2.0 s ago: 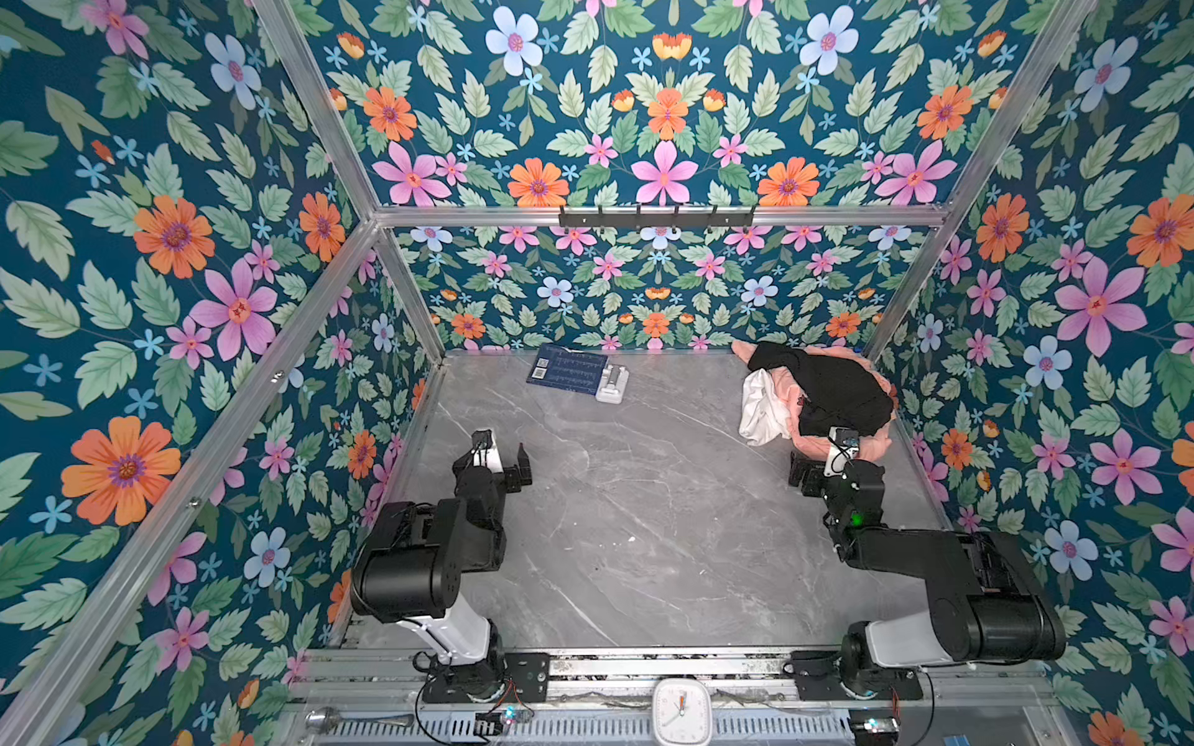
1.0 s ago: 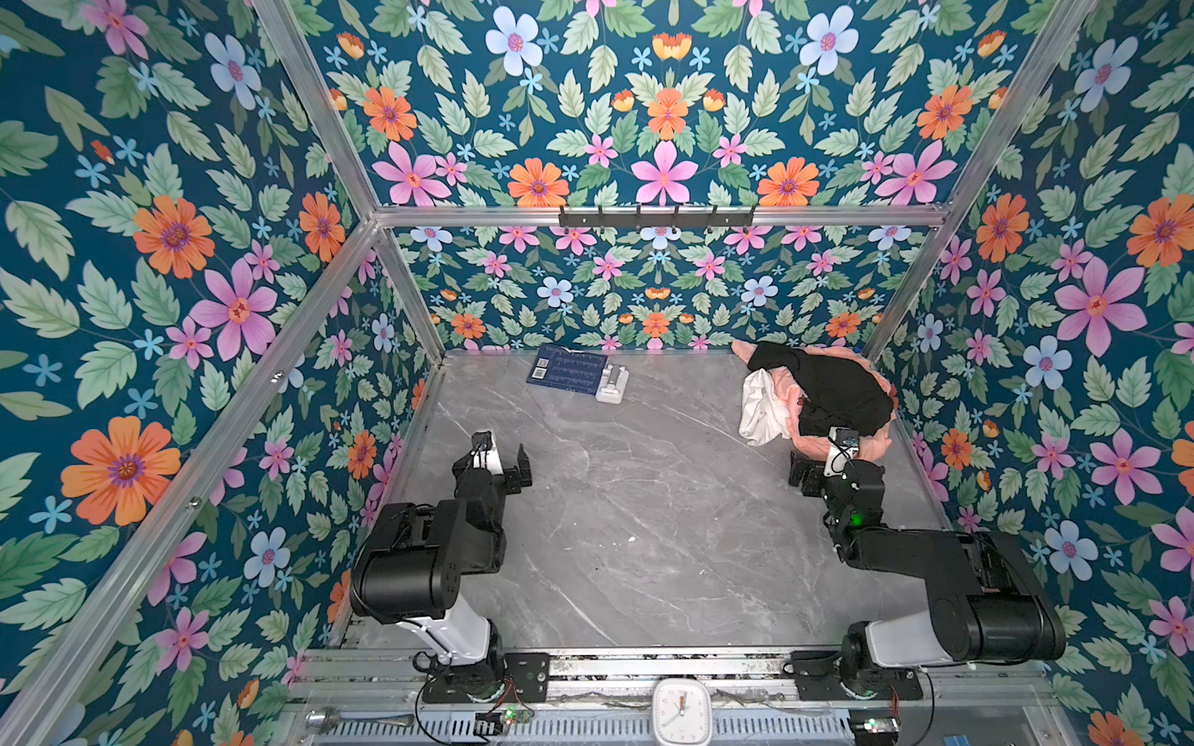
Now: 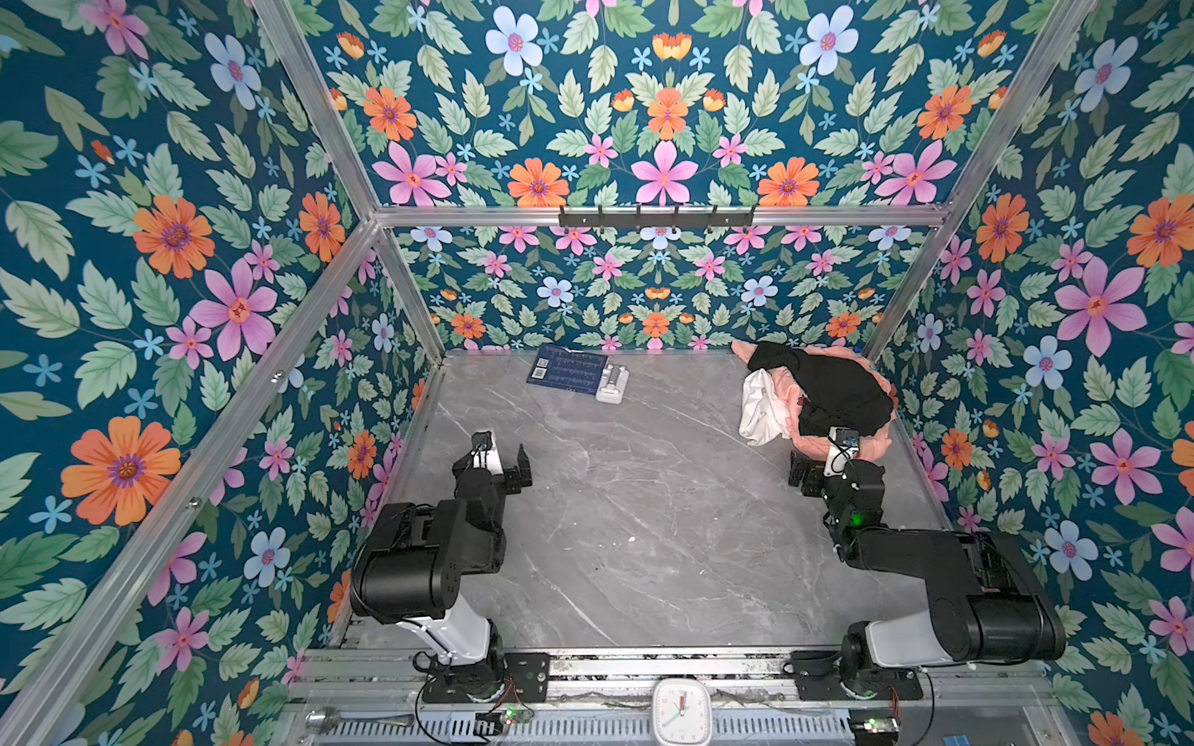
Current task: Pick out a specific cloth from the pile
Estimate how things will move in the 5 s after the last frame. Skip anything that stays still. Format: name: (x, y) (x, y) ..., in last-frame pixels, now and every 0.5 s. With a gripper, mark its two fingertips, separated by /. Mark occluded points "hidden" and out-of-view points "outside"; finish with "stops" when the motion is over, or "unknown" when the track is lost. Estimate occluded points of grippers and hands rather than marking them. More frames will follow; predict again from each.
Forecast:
left gripper: (468, 446)/(520, 444) (468, 446)/(520, 444) (462, 446)/(514, 441) (457, 438)/(510, 428) (486, 421)/(536, 414) (543, 417)/(581, 414) (583, 419)/(610, 419) (600, 422)/(623, 422) stops
right gripper: (791, 451)/(840, 449) (791, 451)/(840, 449) (793, 445)/(842, 443) (800, 427)/(847, 429) (797, 415)/(838, 420) (782, 416)/(815, 417) (769, 421)/(798, 412) (755, 426)/(782, 412) (754, 424)/(772, 411) (756, 418)/(764, 411) (757, 410)/(763, 406)

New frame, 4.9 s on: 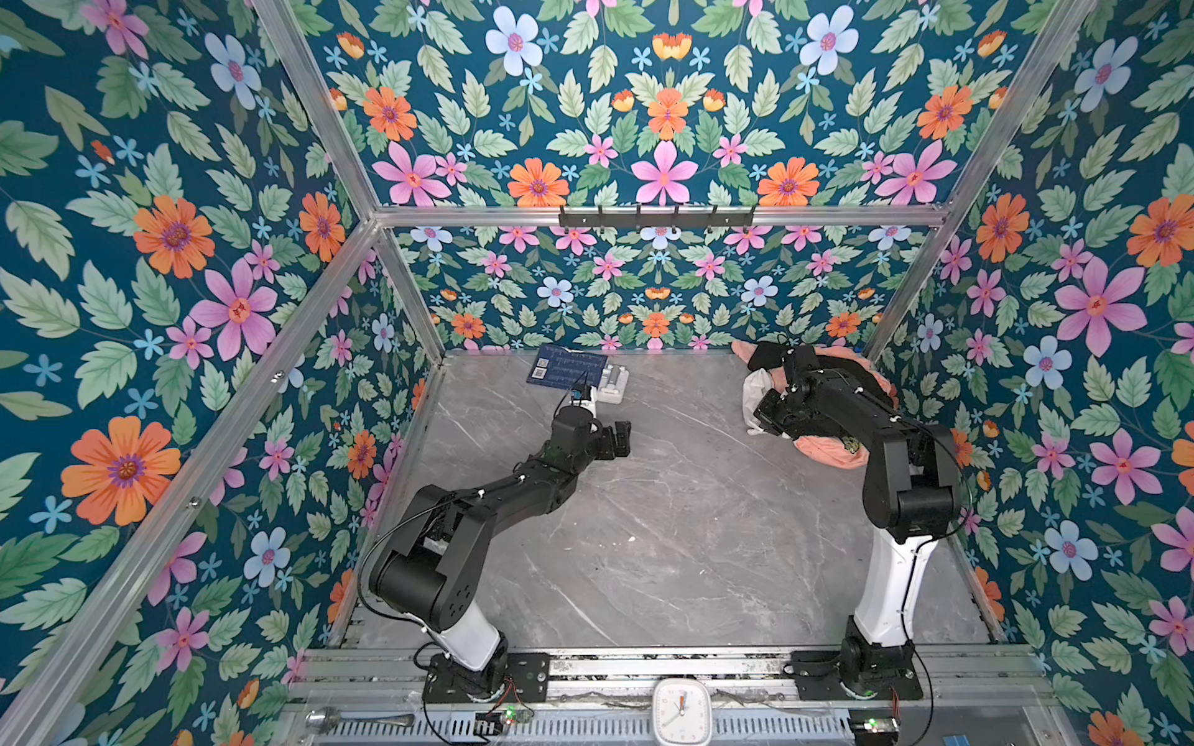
white cloth: (763, 401) (765, 397) (769, 395) (774, 398) (778, 401) (783, 405) (789, 408) (795, 410) (803, 408) (812, 405) (820, 401)
black cloth: (830, 388) (830, 388) (830, 390) (831, 391) (832, 393) (833, 395) (835, 399) (838, 404) stops
right gripper: (756, 412)/(761, 408) (761, 403)/(767, 399) (767, 392)/(772, 388) (771, 388)/(776, 384) (775, 384)/(780, 380) (779, 379)/(785, 375) (786, 372)/(792, 369) (793, 364)/(799, 360) (801, 355)/(806, 351) (812, 344)/(816, 340) (822, 332)/(827, 328)

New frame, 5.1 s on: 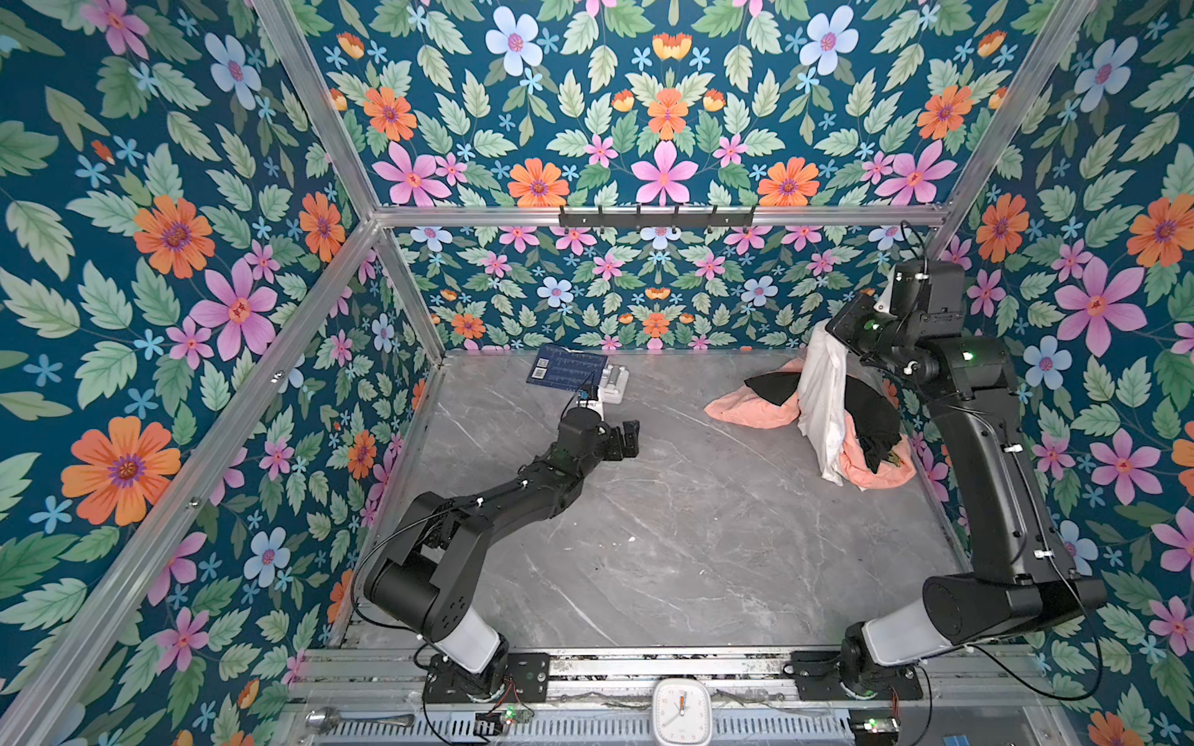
white cloth: (823, 399) (828, 405) (829, 416) (835, 414) (834, 407) (826, 408) (821, 412) (823, 411) (821, 410) (835, 412) (841, 417)
black cloth: (841, 410) (841, 410) (839, 410) (836, 409) (825, 398) (812, 402) (810, 404) (810, 406) (811, 407) (820, 414) (814, 428)
salmon pink cloth: (819, 427) (819, 430) (818, 433) (820, 434) (816, 430) (810, 434) (813, 436) (815, 438) (817, 442) (821, 445) (816, 454)
left gripper: (616, 425)/(638, 425) (618, 424)/(640, 424) (618, 425)/(640, 425) (618, 425)/(640, 425) (618, 427)/(640, 427) (686, 424)/(709, 435) (767, 423)/(788, 441) (784, 419)/(798, 431) (784, 411)/(792, 419) (796, 390)/(803, 397) (811, 358)/(819, 364)
right gripper: (825, 328)/(830, 325) (836, 317)/(842, 313) (847, 308)/(853, 304) (856, 298)/(862, 293) (866, 276)/(871, 270) (866, 282)/(872, 276) (864, 288)/(870, 281) (865, 294)/(873, 285) (869, 296)/(876, 287) (883, 293)/(891, 284) (897, 286)/(905, 277)

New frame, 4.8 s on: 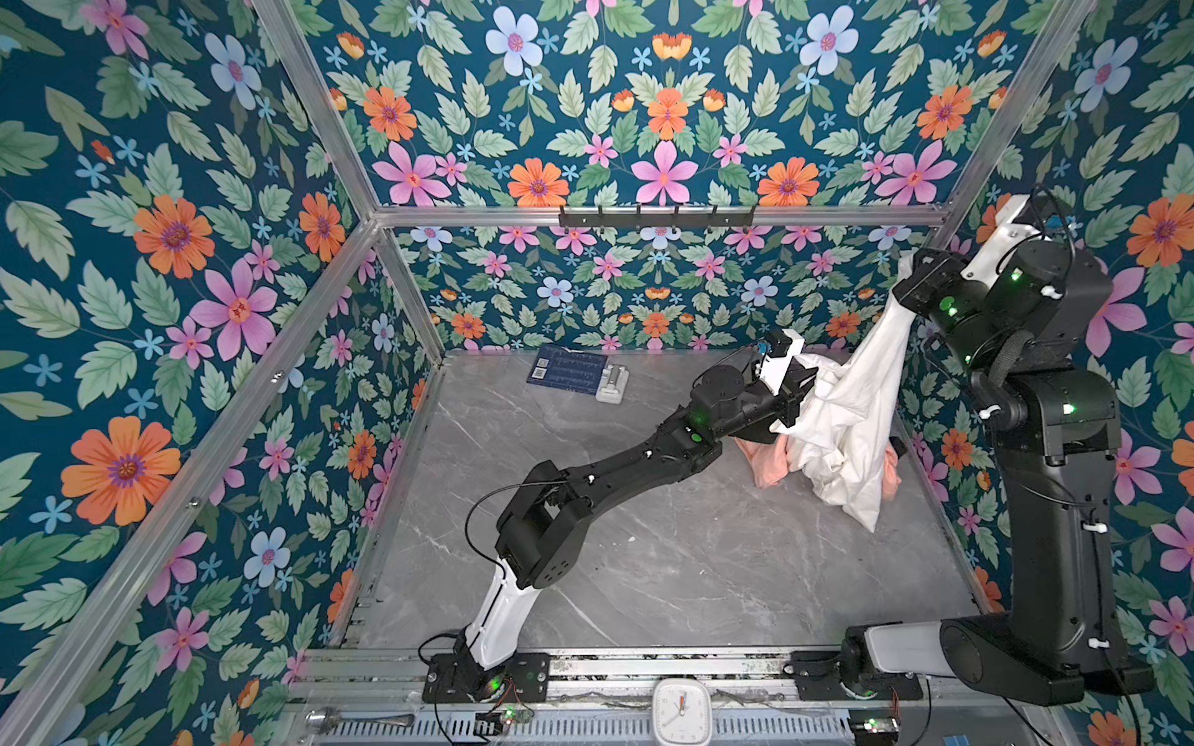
white cloth: (845, 416) (834, 420) (822, 417) (808, 409) (781, 399) (730, 391) (662, 390) (622, 404) (596, 423) (598, 447) (597, 462)
black cloth: (817, 423) (807, 439) (801, 448) (800, 449) (808, 445) (808, 442) (803, 440) stops
salmon pink cloth: (819, 451) (811, 459) (807, 464) stops
left gripper: (810, 366)/(817, 371) (815, 344)/(824, 350) (813, 325)/(822, 330) (802, 310)/(810, 315) (774, 294)/(784, 298) (725, 276)/(735, 279) (649, 276)/(658, 278) (604, 291)/(613, 292) (571, 314)/(580, 314) (556, 357)/(566, 357) (541, 407)/(552, 407)
right gripper: (894, 287)/(901, 278) (904, 285)/(913, 274) (913, 280)/(923, 267) (903, 272)/(910, 255) (842, 263)/(847, 247) (794, 258)/(798, 245) (707, 275)/(711, 264) (660, 300)/(663, 290) (634, 324)/(637, 315) (644, 350)/(645, 340) (642, 391)/(645, 382)

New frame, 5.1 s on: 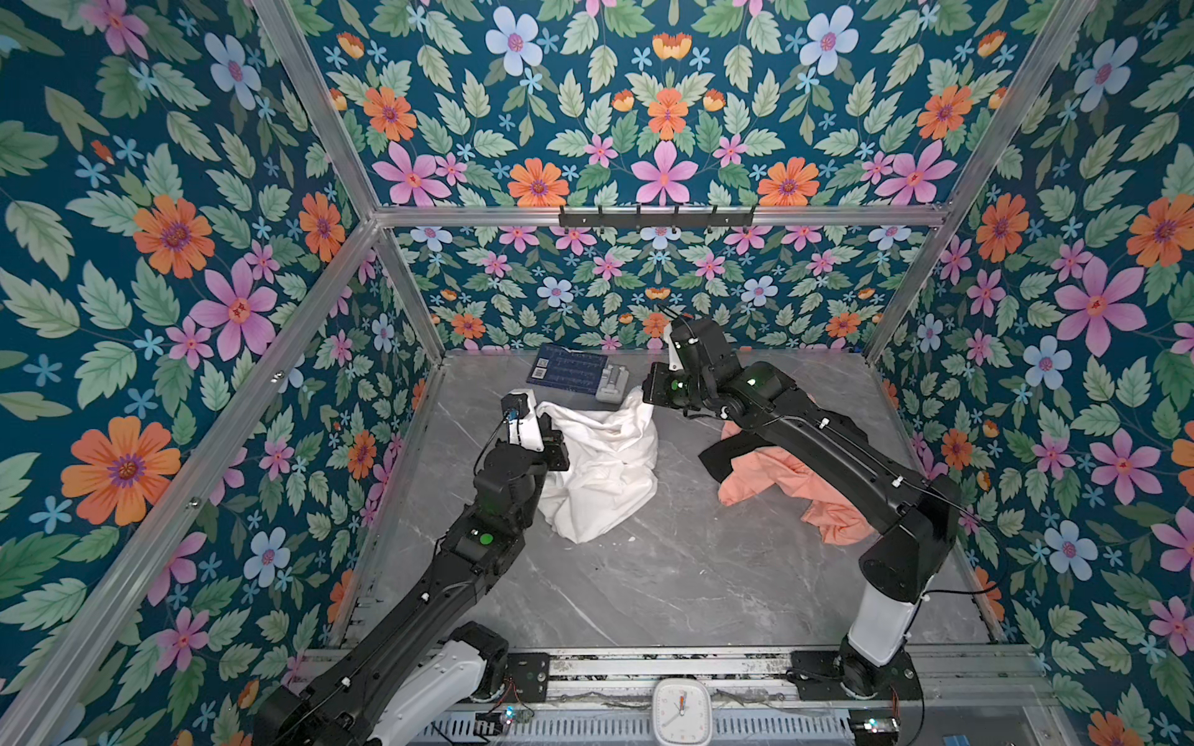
white cloth: (597, 464) (597, 479) (603, 481) (611, 481) (626, 478) (618, 477) (621, 487) stops
left gripper: (539, 414)/(550, 414) (539, 461)/(550, 461) (547, 490)/(558, 490) (559, 490)/(572, 490) (560, 466)/(576, 466) (523, 468)/(564, 464) (604, 494)/(631, 509) (522, 478)/(559, 481) (472, 462)/(520, 457) (464, 448)/(516, 443) (466, 444)/(519, 440)
right gripper: (642, 397)/(645, 388) (653, 448)/(655, 438) (664, 479)/(666, 468) (678, 499)/(678, 480) (690, 495)/(703, 469) (751, 468)/(794, 466) (763, 468)/(810, 466) (780, 468)/(826, 468) (790, 465)/(837, 465) stops

